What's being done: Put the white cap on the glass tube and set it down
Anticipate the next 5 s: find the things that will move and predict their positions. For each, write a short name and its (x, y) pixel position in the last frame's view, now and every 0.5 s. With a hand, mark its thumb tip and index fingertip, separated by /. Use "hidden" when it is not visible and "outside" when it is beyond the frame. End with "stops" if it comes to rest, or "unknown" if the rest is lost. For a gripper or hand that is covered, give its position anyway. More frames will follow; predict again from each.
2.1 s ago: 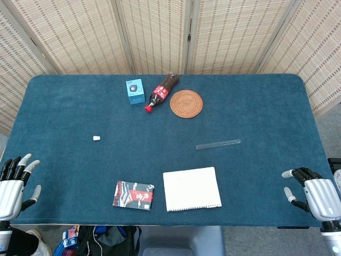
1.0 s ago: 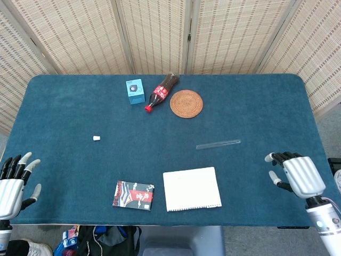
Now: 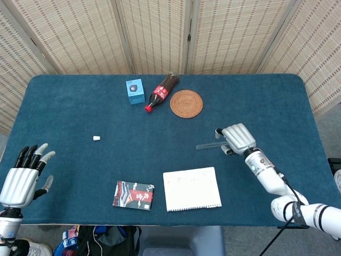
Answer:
clear glass tube: (218, 144) (218, 144) (218, 144) (218, 144) (219, 143) (224, 136) (241, 133) (254, 138) (257, 140) (259, 142) (262, 142)
left robot hand: (52, 177)/(54, 153) (56, 179)/(60, 155) (57, 180)/(62, 156) (58, 180)/(62, 157) (58, 178)/(62, 154) (60, 166)/(65, 145) (71, 156)/(79, 137) (83, 155)/(93, 138) (84, 155)/(92, 138) (85, 155)/(93, 139) (90, 153)/(99, 137)
right robot hand: (222, 146)/(217, 137) (220, 147)/(215, 138) (217, 148)/(213, 140) (217, 148)/(214, 142) (217, 146)/(214, 140) (220, 140)/(218, 133) (235, 137)/(233, 129) (247, 142)/(246, 134) (249, 145)/(248, 137) (251, 146)/(250, 138) (254, 146)/(253, 139)

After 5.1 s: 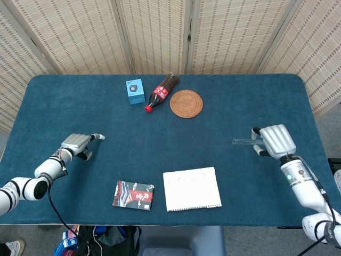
clear glass tube: (263, 142) (265, 142) (265, 141) (265, 142) (266, 142) (266, 141) (266, 141) (267, 141) (267, 141) (265, 142) (252, 143)
small white cap: (102, 137) (102, 137) (102, 137) (102, 137) (102, 137) (102, 137) (102, 137) (102, 137) (102, 137) (102, 135) (104, 130)
left robot hand: (91, 153)/(100, 137) (91, 150)/(100, 133) (95, 139)/(101, 121) (97, 136)/(101, 125) (101, 139)/(105, 130) (103, 140)/(106, 131) (102, 140)/(104, 132) (102, 140)/(104, 132) (102, 139)/(103, 133) (102, 138)/(103, 131) (103, 133)/(104, 126)
right robot hand: (255, 146)/(254, 139) (257, 146)/(256, 138) (256, 145)/(256, 137) (256, 146)/(256, 138) (257, 145)/(257, 138) (258, 145)/(257, 138) (258, 145)/(257, 138) (258, 145)/(258, 138) (259, 145)/(258, 138) (257, 145)/(256, 138) (243, 146)/(242, 139)

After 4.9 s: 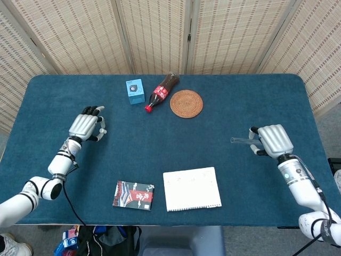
clear glass tube: (260, 142) (229, 145) (201, 147) (184, 147) (178, 145) (175, 144) (174, 143) (173, 144) stops
small white cap: (103, 131) (108, 126) (127, 131) (140, 135) (145, 137) (146, 138) (146, 139) (146, 140) (146, 139) (148, 140) (149, 141)
left robot hand: (102, 134)/(103, 127) (106, 129)/(107, 121) (125, 135)/(126, 127) (138, 139)/(140, 131) (143, 141)/(146, 133) (144, 142)/(146, 134) (144, 142)/(147, 134) (145, 143)/(148, 135) (145, 143)/(148, 135) (147, 143)/(150, 136) (148, 145)/(150, 137)
right robot hand: (251, 146)/(251, 139) (220, 149)/(219, 141) (192, 151)/(191, 143) (175, 150)/(173, 142) (168, 147)/(167, 140) (165, 147)/(164, 139) (164, 146)/(163, 139) (163, 147)/(162, 139) (162, 146)/(160, 139) stops

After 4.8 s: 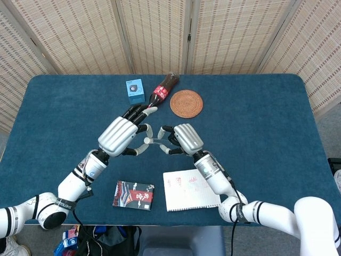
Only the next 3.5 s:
small white cap: (149, 141) (149, 141) (149, 142) (156, 147) (152, 146) (152, 149) stops
left robot hand: (148, 145)/(150, 137) (148, 145)/(151, 137) (142, 145)/(153, 112) (120, 141)/(129, 110) (112, 143)/(120, 112) (111, 144)/(118, 113) (100, 145)/(104, 115) (85, 146)/(87, 116)
right robot hand: (160, 146)/(159, 138) (159, 145)/(159, 138) (166, 147)/(165, 139) (178, 145)/(176, 138) (173, 146)/(172, 140) (173, 149)/(171, 138) (185, 146)/(183, 135) (203, 139)/(201, 131)

